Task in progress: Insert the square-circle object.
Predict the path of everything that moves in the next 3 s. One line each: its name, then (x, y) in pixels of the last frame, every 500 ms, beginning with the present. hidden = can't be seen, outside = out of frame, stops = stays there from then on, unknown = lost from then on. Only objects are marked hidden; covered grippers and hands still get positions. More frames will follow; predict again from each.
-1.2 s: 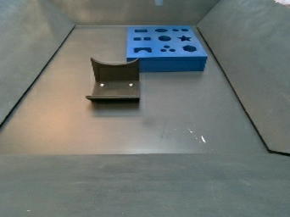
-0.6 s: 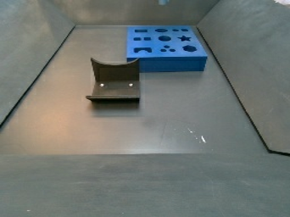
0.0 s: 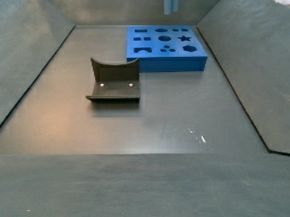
light blue square-circle peg: (171, 5) (177, 8) (178, 9) (179, 11) (182, 13) stops

